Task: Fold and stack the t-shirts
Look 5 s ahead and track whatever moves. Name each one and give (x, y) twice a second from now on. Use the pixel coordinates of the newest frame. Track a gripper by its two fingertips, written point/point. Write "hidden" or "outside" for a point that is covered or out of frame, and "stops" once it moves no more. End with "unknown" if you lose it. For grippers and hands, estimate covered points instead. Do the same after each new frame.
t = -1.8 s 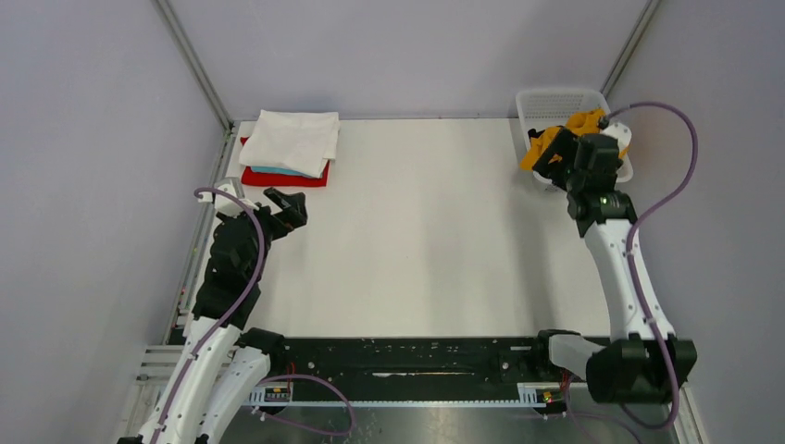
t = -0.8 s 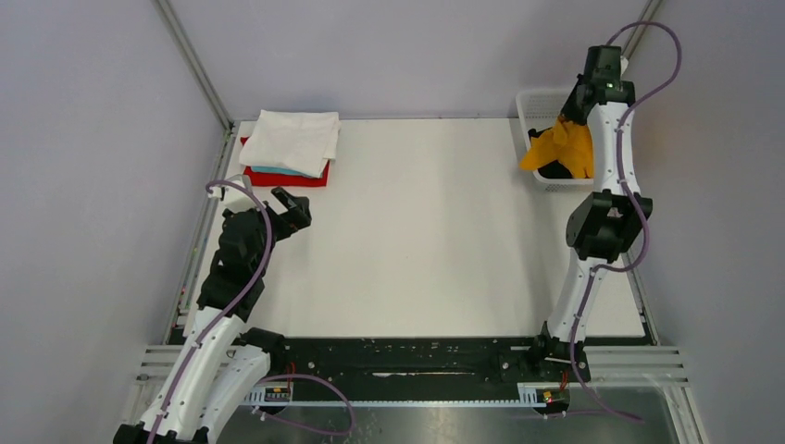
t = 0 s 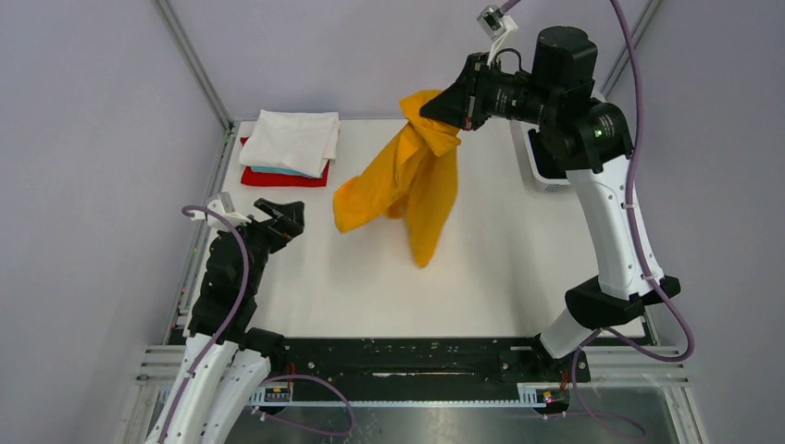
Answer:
orange t-shirt: (405, 178) (420, 246) (423, 255) (409, 249) (393, 242) (377, 232) (389, 228) (388, 224) (386, 230) (390, 242) (399, 230)
robot's left gripper: (273, 220)/(298, 203) (279, 237)/(304, 216) (308, 224)/(334, 205) (335, 229)/(353, 216) (344, 226)/(345, 226) (314, 193)/(314, 193) (241, 172)/(241, 172) (241, 144)/(241, 144) (221, 181)/(221, 181) (252, 164)/(252, 164) (340, 149)/(340, 149)
robot's right gripper: (422, 110)/(422, 110) (499, 230)/(531, 239) (449, 238)/(483, 241) (413, 262)/(442, 262) (432, 260)/(432, 260) (492, 213)/(492, 213) (526, 188)/(526, 188) (532, 183)/(532, 183) (543, 206)/(543, 206) (548, 187)/(548, 187) (506, 156)/(506, 156)

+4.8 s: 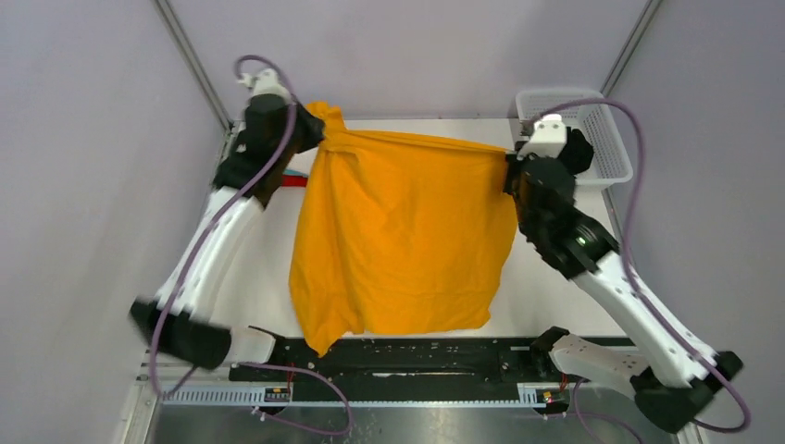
robot's left gripper: (318, 123)/(318, 123) (337, 140)/(365, 132) (330, 172)/(362, 163) (317, 260)/(347, 247) (311, 263)/(340, 248) (303, 269)/(332, 252) (293, 307)/(321, 286) (308, 319)/(319, 310) (317, 312)/(317, 312) (320, 302)/(320, 302) (320, 301)/(320, 301)
robot's right gripper: (518, 155)/(518, 155) (477, 145)/(497, 145) (485, 171)/(520, 178) (470, 241)/(499, 255) (429, 249)/(460, 256) (488, 259)/(518, 276) (498, 249)/(528, 267) (497, 254)/(528, 272) (503, 256)/(534, 275) (498, 288)/(518, 301) (497, 283)/(503, 288)

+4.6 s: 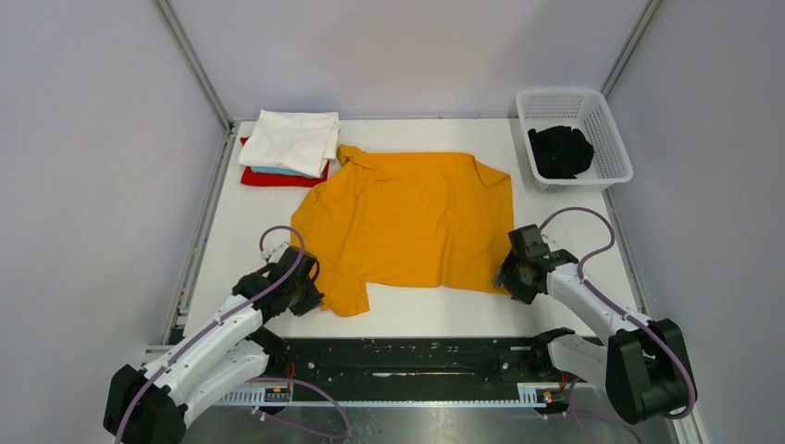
orange t-shirt: (400, 226) (396, 215) (392, 204) (377, 226) (378, 261) (410, 269) (417, 261) stops
robot's left gripper: (320, 302)/(320, 302) (318, 299)/(318, 299) (288, 209)/(288, 209) (207, 143)/(207, 143) (159, 163)/(159, 163) (300, 124)/(300, 124) (339, 160)/(339, 160) (351, 141)/(353, 141) (344, 154)/(374, 144) (362, 186)/(384, 176) (370, 190)/(383, 183)
robot's right gripper: (495, 286)/(513, 297) (500, 285)/(500, 285) (525, 213)/(525, 213) (585, 181)/(585, 181) (620, 210)/(620, 210) (557, 189)/(557, 189) (523, 189)/(523, 189) (524, 168)/(525, 168) (501, 152)/(533, 165) (472, 210)/(499, 225) (469, 214)/(495, 229)

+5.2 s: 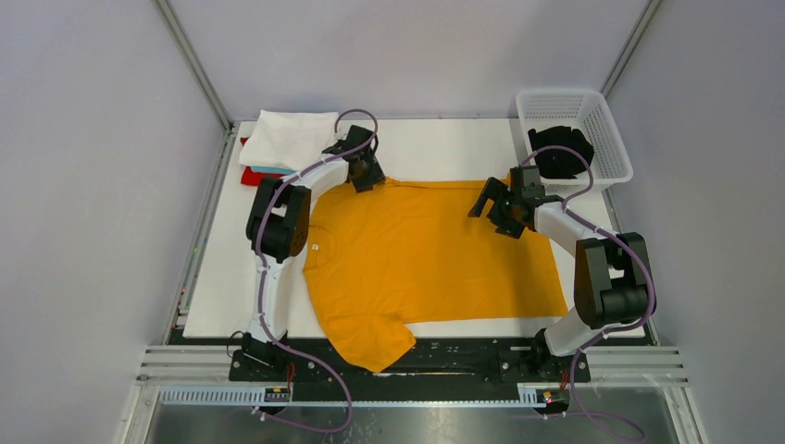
robot's left gripper: (374, 185)/(384, 180) (383, 168)/(383, 168) (390, 146)/(410, 138) (377, 145)/(404, 135) (373, 161)/(396, 144) (387, 130)/(405, 111) (380, 158)/(409, 147) (357, 250)/(386, 240) (325, 267)/(354, 253) (325, 267)/(355, 254) (349, 235)/(379, 224)
robot's right gripper: (469, 214)/(496, 230) (469, 216)/(496, 231) (471, 218)/(497, 233) (471, 218)/(498, 233) (471, 216)/(498, 232) (472, 217)/(499, 232) (478, 211)/(507, 226) (481, 196)/(510, 211) (478, 174)/(505, 190) (472, 185)/(500, 201) (451, 226)/(482, 234)

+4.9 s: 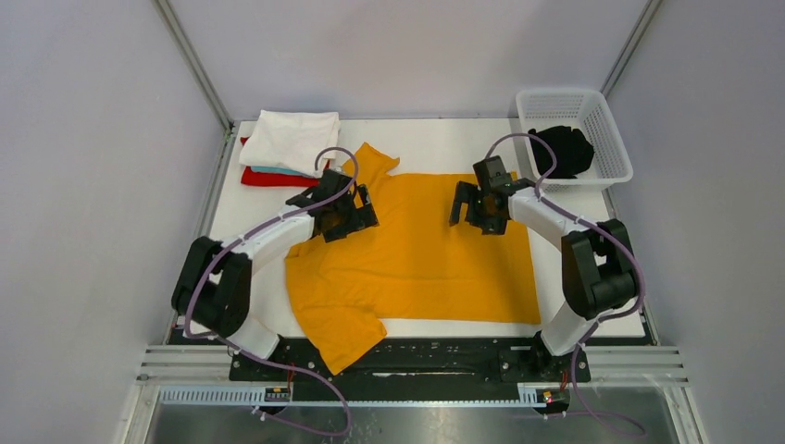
orange t-shirt: (407, 254) (410, 250) (413, 231) (413, 229) (413, 229) (413, 229) (413, 229) (413, 228) (414, 227) stops
robot's left gripper: (347, 234)/(377, 223) (363, 225)/(391, 214) (374, 207)/(401, 195) (367, 194)/(397, 183) (338, 281)/(373, 279) (328, 343)/(355, 342) (339, 343)/(353, 342) (351, 334)/(351, 334) (357, 326)/(357, 326) (356, 302)/(356, 302) (353, 304)/(353, 304)
robot's right gripper: (452, 223)/(483, 232) (454, 223)/(484, 233) (459, 203)/(486, 217) (479, 181)/(509, 195) (503, 206)/(536, 220) (506, 208)/(539, 222) (508, 208)/(541, 223) (517, 216)/(549, 233) (507, 193)/(543, 184) (516, 214)/(553, 221) (519, 290)/(545, 316)

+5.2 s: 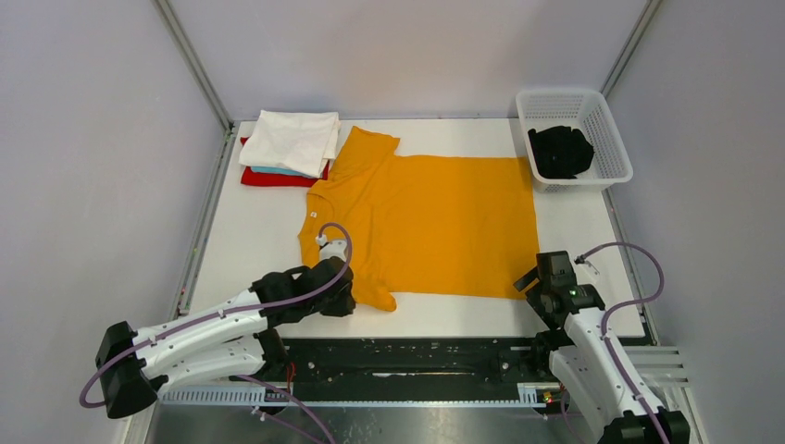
orange t-shirt: (417, 223) (419, 222) (421, 220) (422, 215) (421, 209) (421, 203) (421, 202) (421, 201) (418, 210) (413, 233) (410, 249)
robot's left gripper: (353, 304)/(353, 304) (349, 301)/(349, 301) (351, 278)/(351, 278) (350, 244)/(350, 244) (348, 209)/(348, 209) (350, 191)/(350, 191) (347, 183)/(356, 181) (344, 192)/(375, 184) (354, 230)/(381, 219) (350, 278)/(379, 267) (338, 298)/(367, 285)
robot's right gripper: (520, 289)/(542, 316) (527, 288)/(530, 293) (532, 281)/(532, 281) (531, 262)/(531, 262) (528, 236)/(528, 236) (526, 223)/(526, 223) (524, 211)/(530, 217) (492, 211)/(519, 230) (453, 227)/(481, 242) (463, 259)/(489, 275) (462, 285)/(487, 302)

